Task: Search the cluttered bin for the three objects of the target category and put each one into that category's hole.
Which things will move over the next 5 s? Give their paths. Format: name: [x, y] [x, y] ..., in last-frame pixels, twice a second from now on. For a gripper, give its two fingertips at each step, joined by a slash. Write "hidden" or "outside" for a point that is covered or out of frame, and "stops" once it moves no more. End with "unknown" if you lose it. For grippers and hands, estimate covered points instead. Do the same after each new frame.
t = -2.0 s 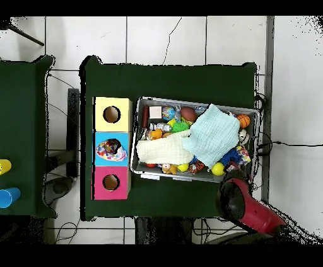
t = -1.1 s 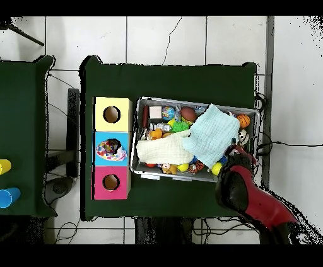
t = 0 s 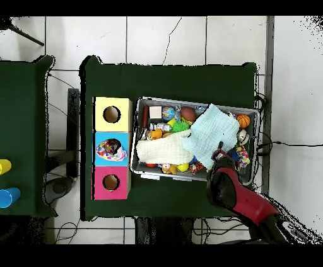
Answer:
gripper: [224, 145]/[231, 151] [237, 145]/[245, 152] [244, 145]/[251, 152] [233, 151]/[240, 157] [229, 154]/[236, 161] [234, 158]/[241, 164] [237, 164]/[244, 170] [236, 168]/[242, 174] [238, 167]/[244, 173] [241, 163]/[247, 169] [242, 157]/[248, 163]

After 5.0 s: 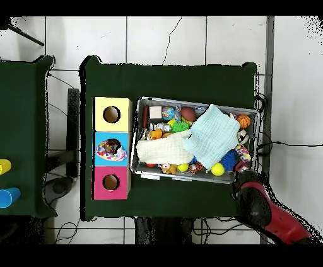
gripper: [241, 156]/[248, 162] [234, 154]/[240, 159] [231, 151]/[236, 156] [234, 151]/[240, 156] [239, 150]/[245, 156] [240, 150]/[240, 150] [238, 145]/[238, 145] [255, 141]/[255, 141] [263, 141]/[263, 141] [247, 141]/[247, 141] [230, 143]/[239, 148]

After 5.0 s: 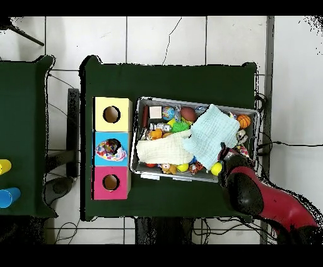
gripper: [230, 143]/[238, 147] [240, 146]/[248, 152] [255, 149]/[262, 156] [242, 156]/[247, 164] [224, 160]/[230, 167] [224, 167]/[228, 174] [230, 168]/[234, 176] [234, 169]/[237, 176] [236, 170]/[240, 177] [238, 170]/[241, 177] [243, 165]/[246, 172]

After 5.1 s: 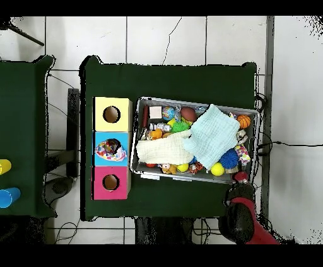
polka-dot cloth: [243, 155] [243, 155] [243, 154] [244, 153] [244, 149] [230, 142] [198, 146] [163, 159] [135, 175] [113, 185] [112, 183]
light blue towel: [212, 136] [212, 136] [212, 136] [212, 136] [212, 136] [208, 135] [205, 135] stops
gripper: [245, 164]/[248, 170] [246, 158]/[249, 164] [246, 151]/[249, 158] [250, 152]/[250, 152] [248, 147]/[248, 147] [233, 138]/[233, 138] [195, 141]/[195, 141] [160, 157]/[160, 157] [131, 178]/[131, 178] [114, 184]/[114, 184] [114, 178]/[114, 178]

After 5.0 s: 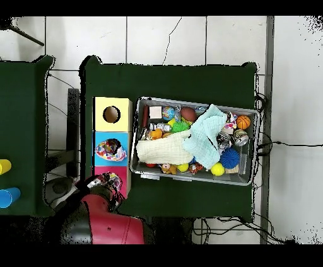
polka-dot cloth: [112, 183] [110, 177] [106, 168] [107, 157] [114, 148] [116, 147] [113, 151] [112, 152] [112, 150] stops
gripper: [114, 178]/[114, 178] [112, 173]/[112, 173] [109, 162]/[109, 162] [110, 150]/[110, 150] [118, 141]/[118, 141] [119, 142]/[119, 142] [112, 152]/[112, 152] [113, 152]/[113, 152] [119, 141]/[119, 141] [118, 137]/[118, 137] [117, 138]/[119, 141]

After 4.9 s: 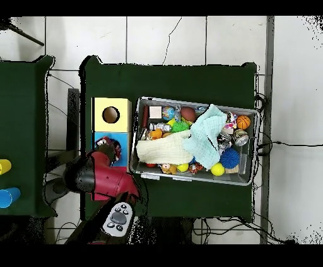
gripper: [117, 137]/[119, 140] [112, 143]/[117, 150] [118, 153]/[118, 153] [118, 153]/[118, 153] [112, 159]/[112, 159] [117, 160]/[117, 160] [139, 147]/[139, 147] [160, 138]/[160, 138] [181, 143]/[181, 143] [195, 143]/[195, 143] [201, 144]/[201, 144]

